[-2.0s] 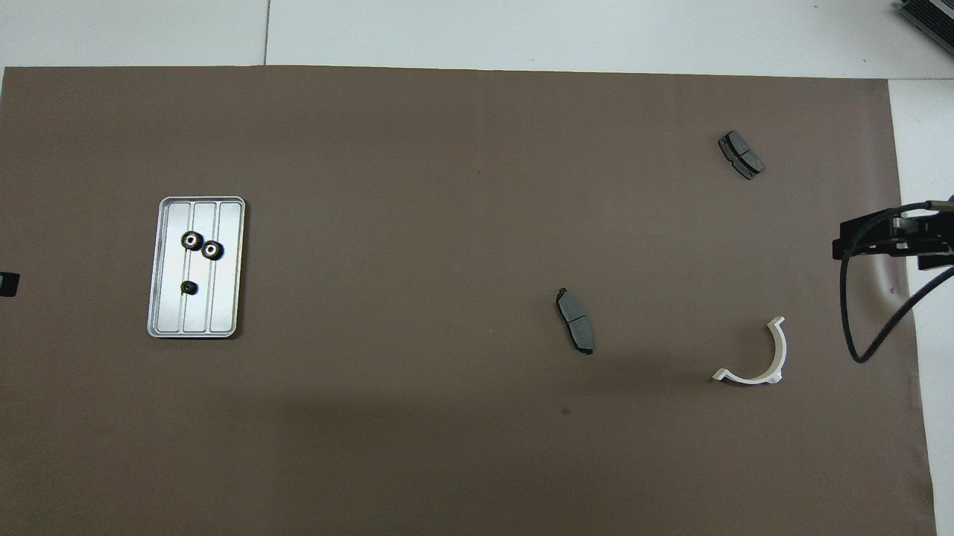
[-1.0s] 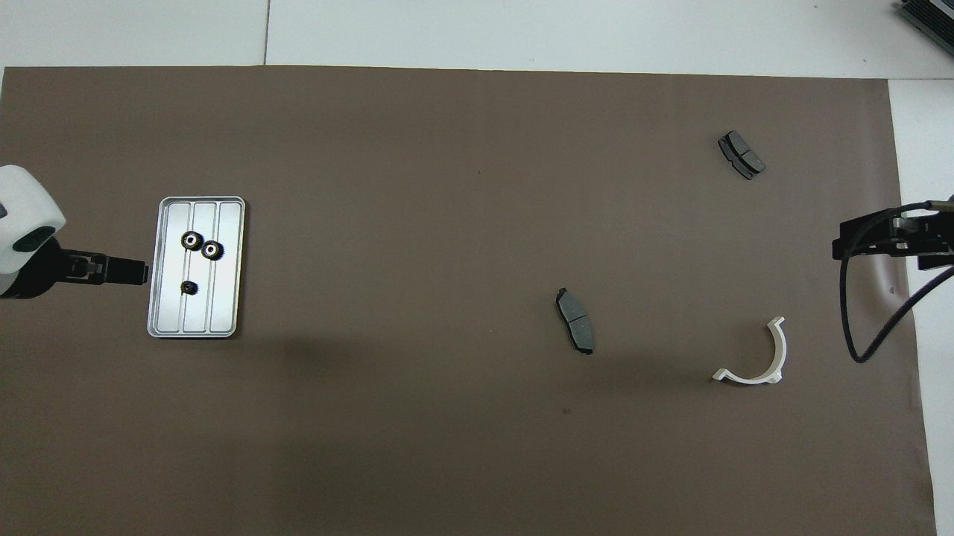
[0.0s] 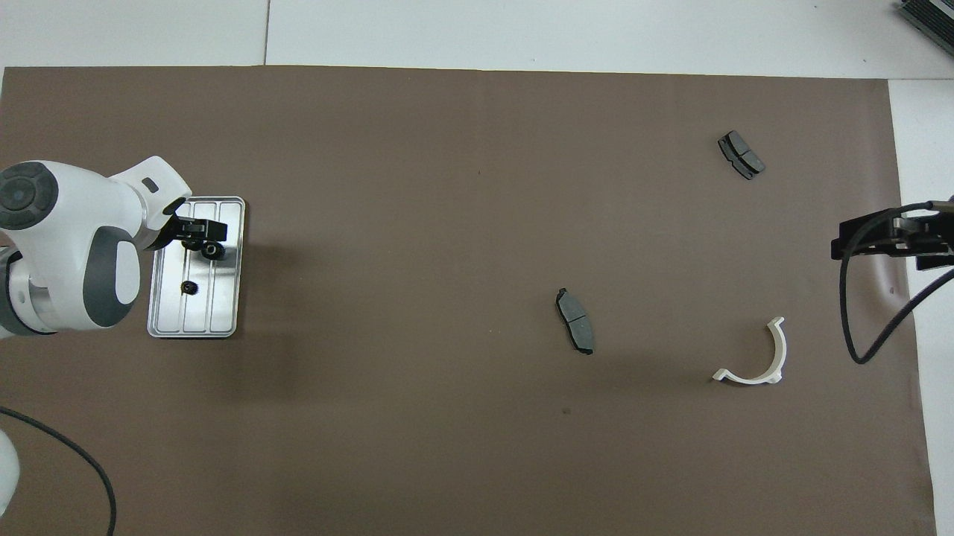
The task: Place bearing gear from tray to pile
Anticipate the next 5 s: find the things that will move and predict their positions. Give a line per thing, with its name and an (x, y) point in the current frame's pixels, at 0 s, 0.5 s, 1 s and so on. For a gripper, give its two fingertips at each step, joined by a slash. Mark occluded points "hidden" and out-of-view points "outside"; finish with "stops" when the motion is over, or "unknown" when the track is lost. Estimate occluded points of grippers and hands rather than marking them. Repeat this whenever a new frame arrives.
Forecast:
black bearing gear with silver centre: (213, 250) (213, 250) (213, 250) (213, 250) (212, 252) (212, 253) (219, 219) hidden hidden hidden (470, 287)
robot's left gripper: (216, 231)/(161, 228) (222, 232)/(175, 236) (226, 232)/(189, 250) (223, 236)/(196, 260) (220, 239)/(201, 260) (217, 244)/(204, 258) (230, 209)/(215, 224) (367, 228)/(349, 237) (458, 270)/(439, 272) (484, 284)/(455, 284) (425, 228)/(373, 237)

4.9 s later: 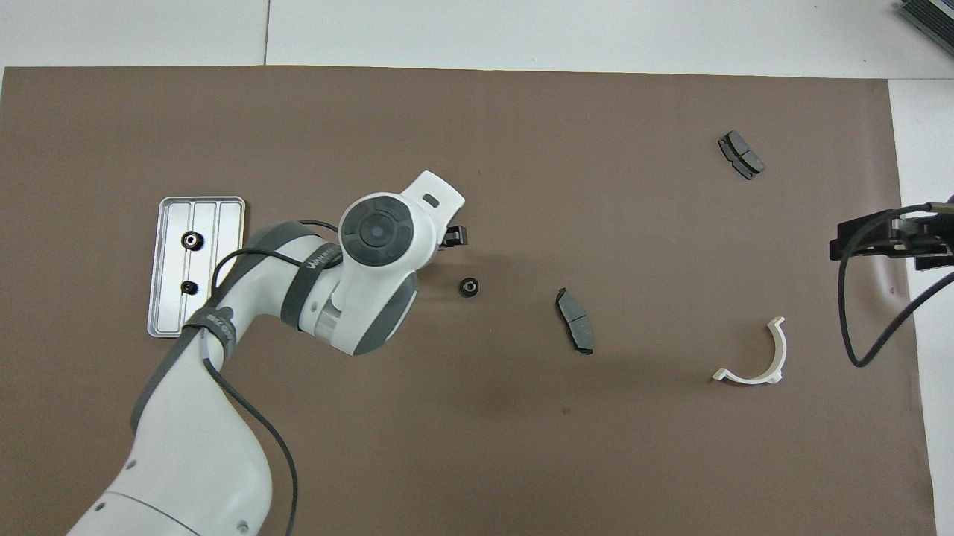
black bearing gear with silver centre: (192, 240) hidden (192, 240) (192, 240) (192, 240) (192, 240) (192, 240) (198, 212) (234, 199) (295, 203) hidden
robot's left gripper: (453, 242)/(401, 248) (287, 195)/(236, 217) (193, 206)/(146, 234) (203, 221)/(162, 243) (205, 229)/(169, 245) (204, 236)/(179, 248) (201, 237)/(184, 245) (209, 209)/(191, 217) (253, 191)/(234, 199) (331, 202)/(312, 209) (438, 247)/(418, 250)
robot's right gripper: (917, 260)/(837, 251) (863, 250)/(784, 249) (640, 235)/(575, 229) (540, 255)/(484, 249) (500, 279)/(449, 277) (499, 288)/(452, 286) (490, 287)/(451, 285) (485, 288)/(458, 287) (488, 280)/(469, 280) (571, 227)/(550, 226) (686, 203)/(665, 205)

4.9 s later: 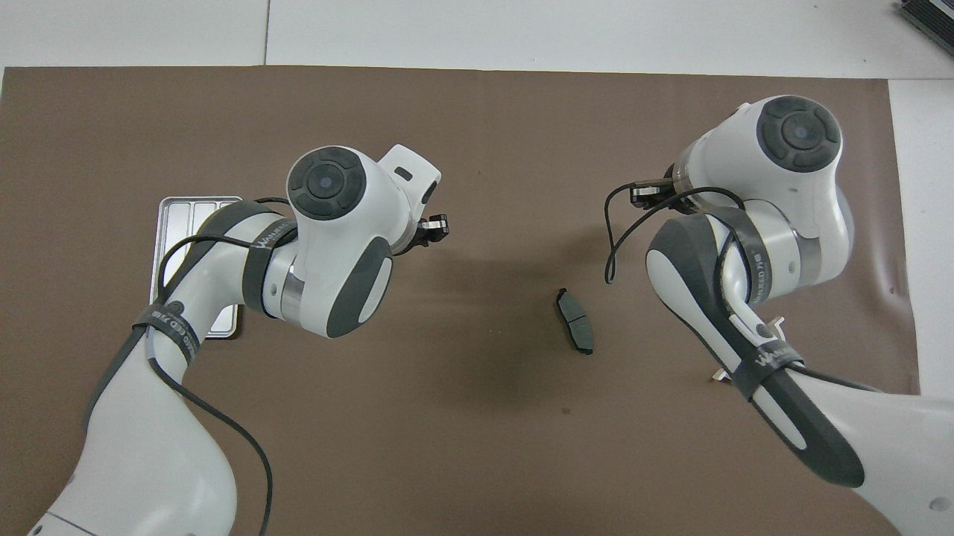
robot's left gripper: (423, 238)/(403, 242) (484, 285)/(465, 286) (497, 275)/(450, 278) (360, 216)/(306, 233) (249, 240)/(194, 250) (228, 262)/(175, 272) (211, 270)/(165, 280) (206, 276)/(170, 284) (203, 278)/(177, 284) (201, 281)/(182, 286) (198, 282)/(185, 285)
robot's right gripper: (671, 201)/(650, 202) (728, 215)/(708, 216) (729, 220)/(706, 223) (741, 199)/(688, 205) (636, 219)/(578, 216) (544, 256)/(488, 253) (510, 278)/(460, 277) (506, 283)/(466, 283) (503, 284)/(469, 284) (493, 284)/(474, 284) (500, 273)/(481, 272)

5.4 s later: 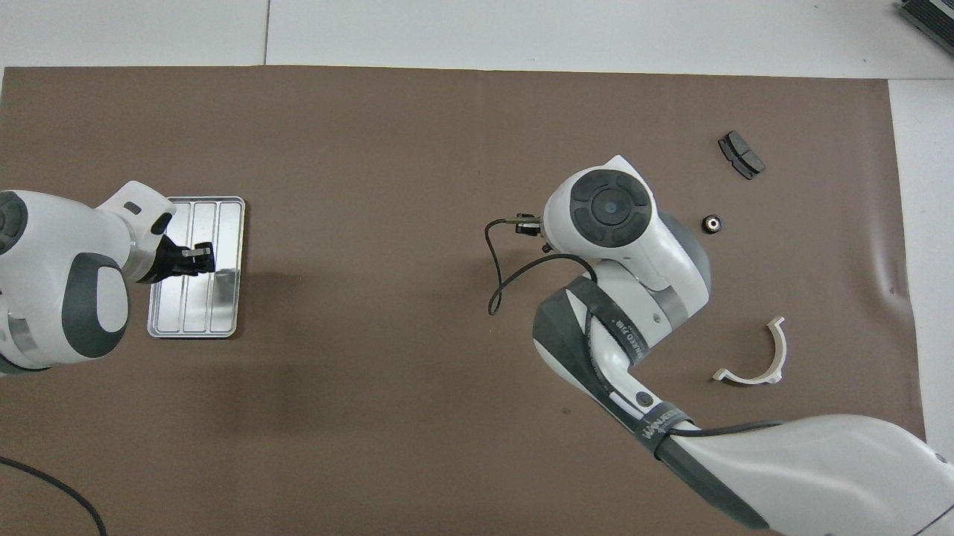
small black bearing gear: (195, 268) hidden hidden hidden (452, 281) (452, 281) hidden hidden hidden hidden hidden
robot's left gripper: (208, 263)/(195, 266) (344, 254)/(330, 260) (445, 259)/(432, 265) (468, 267)/(442, 277) (389, 203)/(334, 222) (161, 183)/(95, 190) (62, 230)/outside (119, 286)/(39, 283) (108, 280)/(27, 275) (100, 278)/(19, 274) (101, 278)/(19, 274)
robot's right gripper: (573, 230)/(552, 228) (666, 230)/(645, 231) (674, 250)/(655, 251) (694, 242)/(645, 244) (675, 222)/(618, 218) (574, 247)/(517, 243) (498, 271)/(446, 265) (479, 272)/(429, 268) (476, 280)/(438, 278) (473, 286)/(437, 284) (468, 285)/(444, 284)

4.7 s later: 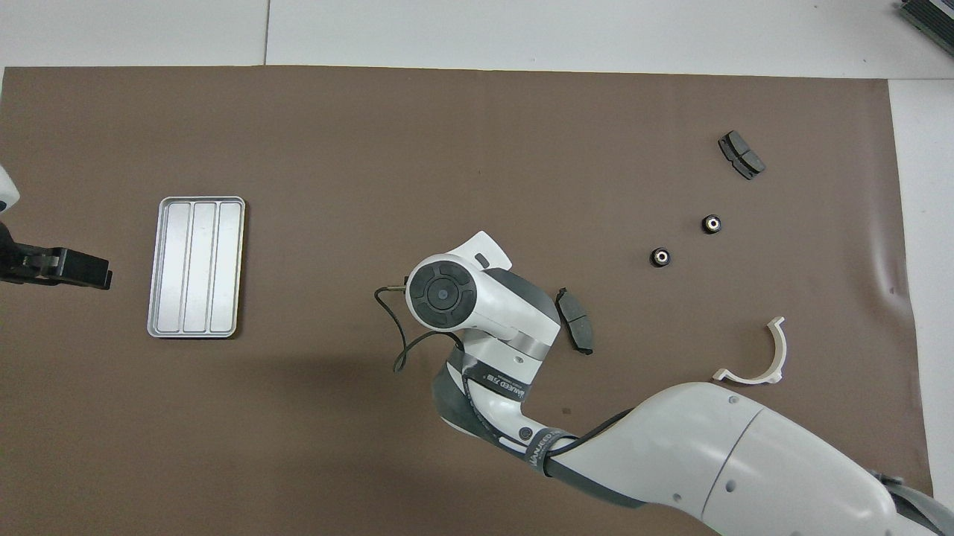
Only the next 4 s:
robot's left gripper: (101, 278)/(19, 273) (101, 278)/(19, 273) (101, 246)/(18, 246) (106, 239)/(21, 240) (112, 234)/(29, 237) (122, 241)/(40, 244) stops
robot's right gripper: (473, 286)/(437, 284) (463, 284)/(450, 283) (478, 263)/(465, 261) (584, 209)/(571, 208) (671, 199)/(658, 200) (678, 210)/(666, 210) (697, 199)/(661, 200) (774, 175)/(710, 174) (892, 217)/(812, 209)

